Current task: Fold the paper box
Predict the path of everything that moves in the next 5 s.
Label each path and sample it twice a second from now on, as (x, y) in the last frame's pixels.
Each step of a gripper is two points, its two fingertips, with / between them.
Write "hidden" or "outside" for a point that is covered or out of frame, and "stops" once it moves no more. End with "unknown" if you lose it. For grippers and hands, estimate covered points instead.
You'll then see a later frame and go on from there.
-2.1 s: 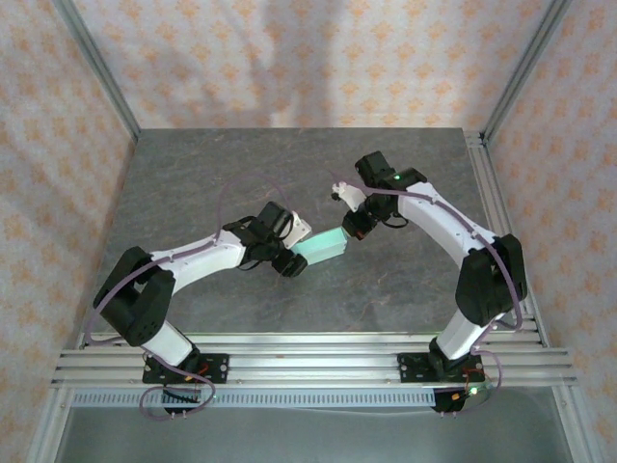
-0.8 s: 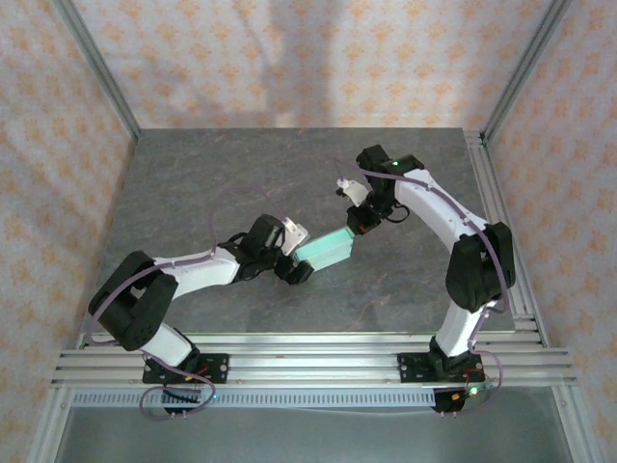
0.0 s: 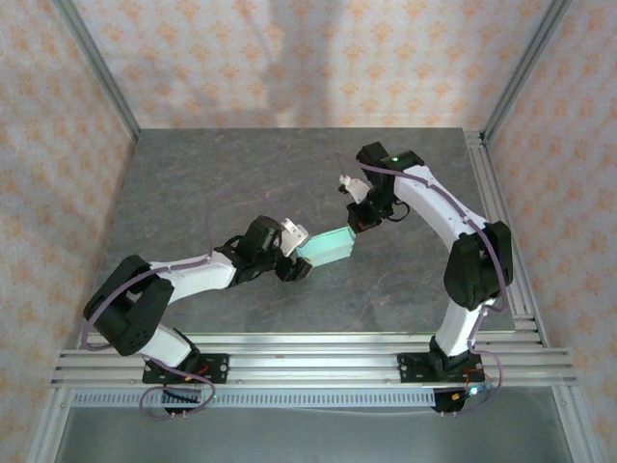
mint green paper box: (326, 248) (329, 247) (328, 246) (329, 247) (330, 247) (332, 248) (335, 249) stops
robot's left gripper: (297, 250)/(310, 264) (295, 252)/(308, 266) (296, 248)/(312, 265) (292, 248)/(310, 266) (295, 246)/(309, 261) (302, 249)/(311, 261) (308, 252)/(315, 263) (309, 251)/(316, 263) (309, 249)/(316, 261) stops
robot's right gripper: (354, 230)/(355, 230) (355, 229)/(356, 229) (357, 232)/(357, 232) (353, 234)/(363, 231) (353, 230)/(363, 226) (354, 233)/(363, 229) (362, 232)/(366, 230) (366, 229)/(366, 229) stops

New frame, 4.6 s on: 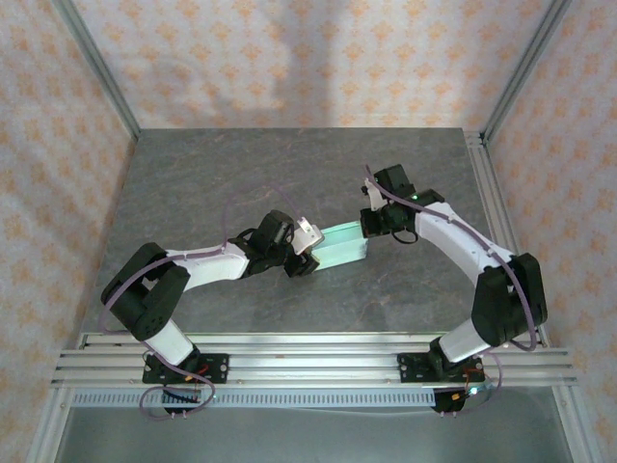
robot's left gripper: (308, 249)/(317, 261) (305, 244)/(320, 262) (296, 241)/(318, 260) (293, 235)/(311, 240) (305, 240)/(316, 241) (310, 241)/(315, 241) (315, 241)/(315, 241) (318, 242)/(318, 242) (320, 242)/(320, 242) (321, 242)/(321, 242) (317, 245)/(328, 244)

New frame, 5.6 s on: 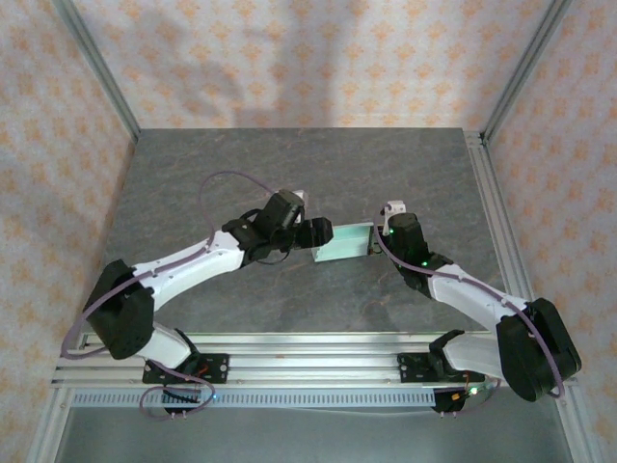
mint green paper box: (342, 242) (343, 239) (342, 236) (344, 233) (343, 235) (333, 247) (328, 251) (327, 249) (333, 253) stops
robot's left gripper: (306, 234)/(329, 230) (311, 234)/(325, 230) (311, 231)/(322, 227) (311, 229)/(323, 225) (305, 230)/(326, 223) (302, 224)/(324, 217) (302, 240)/(317, 234) (305, 240)/(315, 235) (311, 241)/(321, 237) stops
robot's right gripper: (374, 228)/(374, 228) (373, 228)/(373, 228) (366, 230)/(381, 229) (359, 221)/(383, 222) (359, 209)/(373, 215) (358, 224)/(374, 231) (344, 235)/(360, 242) (339, 239)/(341, 240) (334, 244)/(352, 252) (340, 259)/(355, 267) (342, 267)/(359, 275)

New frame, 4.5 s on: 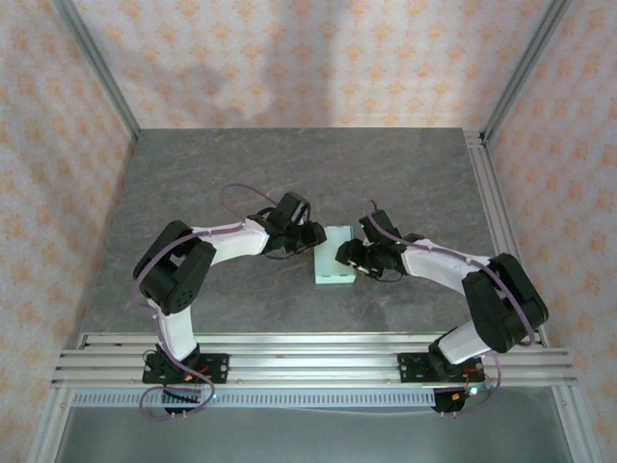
robot's left gripper: (312, 242)/(322, 238) (315, 244)/(324, 240) (307, 245)/(328, 236) (301, 250)/(321, 242) (307, 253)/(319, 248) (307, 251)/(319, 246) (307, 251)/(319, 246) (308, 250)/(320, 246) (309, 250)/(321, 246) (306, 242)/(326, 237) (238, 201)/(272, 203)
robot's right gripper: (340, 259)/(355, 267) (342, 267)/(359, 275) (344, 265)/(354, 270) (346, 252)/(365, 261) (345, 262)/(358, 269) (348, 263)/(348, 263) (351, 244)/(364, 253) (349, 219)/(359, 224) (349, 217)/(351, 218) (354, 209)/(376, 217) (405, 199)/(435, 209)

